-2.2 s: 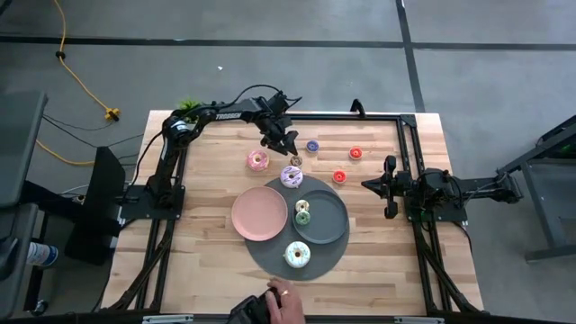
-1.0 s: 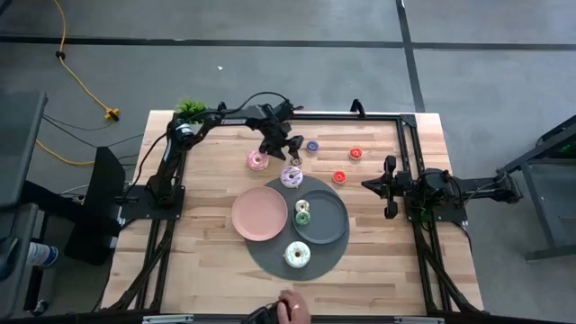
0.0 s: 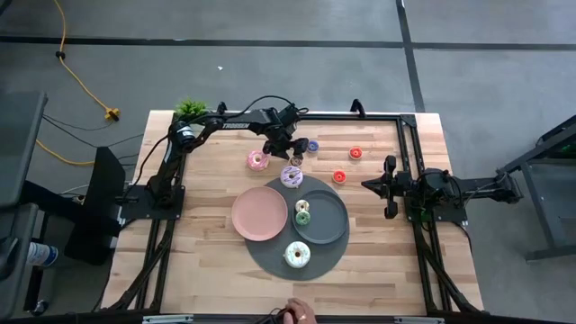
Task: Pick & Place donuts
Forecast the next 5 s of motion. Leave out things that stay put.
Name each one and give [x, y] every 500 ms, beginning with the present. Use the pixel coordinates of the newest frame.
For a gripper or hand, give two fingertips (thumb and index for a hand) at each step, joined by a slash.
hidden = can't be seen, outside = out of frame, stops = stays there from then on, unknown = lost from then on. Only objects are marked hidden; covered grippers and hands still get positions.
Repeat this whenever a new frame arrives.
small brown donut: [296, 161] [296, 161] [298, 161] [301, 163] [303, 165] [305, 166] [306, 166] [312, 165] [320, 167] [321, 198] [317, 204]
human hand: [287, 314]/[286, 306] [290, 319]/[288, 311] [293, 322]/[289, 316] [297, 322]/[294, 319] [297, 322]/[294, 319] [297, 322]/[294, 319] [297, 322]/[294, 319] [298, 322]/[295, 320] outside outside outside
robot's left gripper: [289, 158]/[302, 159] [290, 160]/[302, 161] [294, 163]/[306, 163] [296, 166]/[308, 167] [298, 166]/[306, 167] [300, 165]/[306, 165] [302, 164]/[305, 165] [309, 165]/[311, 165] [317, 167]/[319, 167] [317, 195]/[319, 196] [310, 204]/[312, 206]

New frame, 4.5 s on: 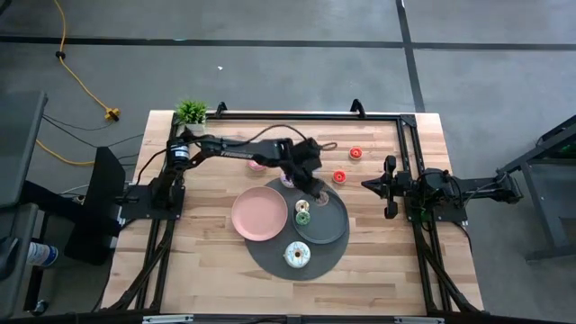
small brown donut: [321, 198] [317, 204] stops
human hand: outside outside outside outside [301, 322]/[298, 316] [299, 318]/[297, 310] [296, 310]/[294, 302] [294, 307]/[291, 300] [292, 319]/[291, 311] [273, 322]/[265, 317] outside
robot's left gripper: [317, 195]/[319, 196] [310, 204]/[312, 206] [311, 201]/[316, 205] [322, 182]/[327, 186] [306, 147]/[314, 148] [311, 147]/[320, 146] [300, 142]/[314, 140] [299, 143]/[313, 140] [298, 145]/[312, 145] [295, 152]/[306, 147] [293, 164]/[305, 157]

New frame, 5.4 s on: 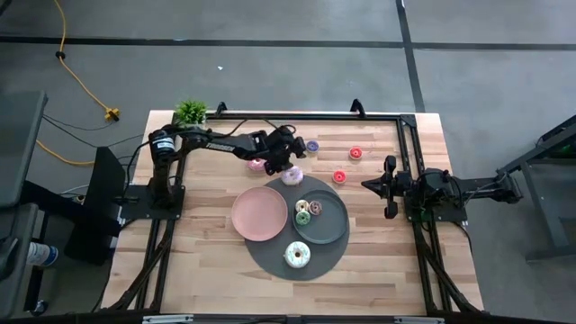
robot's left gripper: [294, 164]/[306, 156] [294, 158]/[305, 149] [300, 150]/[311, 144] [308, 152]/[319, 146] [302, 150]/[314, 143] [302, 150]/[313, 142] [302, 149]/[313, 140] [314, 154]/[325, 145] [314, 154]/[325, 145] [311, 150]/[321, 139] [311, 149]/[320, 139]

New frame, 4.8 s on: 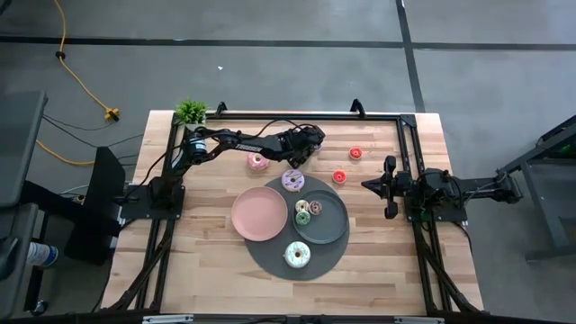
small blue donut: [316, 147] [316, 147] [317, 146] [320, 146] [322, 145] [334, 154] [338, 185] [330, 209] [323, 213] [316, 218] [316, 219]
robot's left gripper: [311, 149]/[320, 139] [311, 149]/[319, 141] [312, 148]/[317, 143] [313, 147]/[316, 144] [320, 148]/[322, 146] [331, 152]/[333, 150] [331, 187]/[333, 187] [324, 211]/[325, 212] [317, 213]/[319, 215] [313, 212]/[315, 215] [314, 205]/[316, 209]

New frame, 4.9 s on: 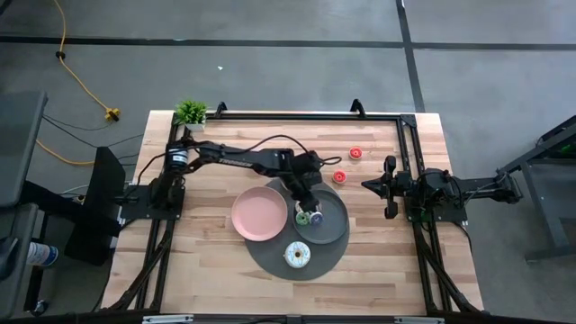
robot's left gripper: [313, 208]/[315, 211] [323, 182]/[326, 185] [327, 166]/[329, 169] [328, 164]/[335, 168] [329, 162]/[339, 166] [332, 167]/[342, 171] [329, 172]/[340, 176] [330, 171]/[341, 175] [332, 172]/[343, 176] [333, 174]/[344, 178] [335, 176]/[345, 180]

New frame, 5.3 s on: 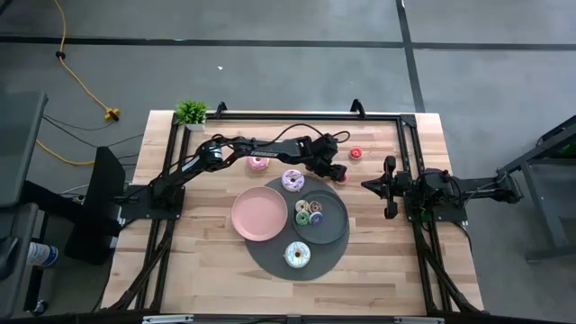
small red donut: [341, 178] [342, 179] [343, 179] [344, 180] [345, 180] [345, 180] [345, 180] [346, 181] [346, 181] [339, 188] [331, 195]
robot's left gripper: [335, 177]/[344, 180] [336, 177]/[342, 180] [338, 177]/[341, 179] [340, 177]/[343, 178] [340, 177]/[343, 178] [340, 177]/[343, 178] [340, 177]/[343, 178] [342, 178]/[342, 178] [343, 178]/[343, 178] [344, 182]/[344, 182] [326, 191]/[326, 191]

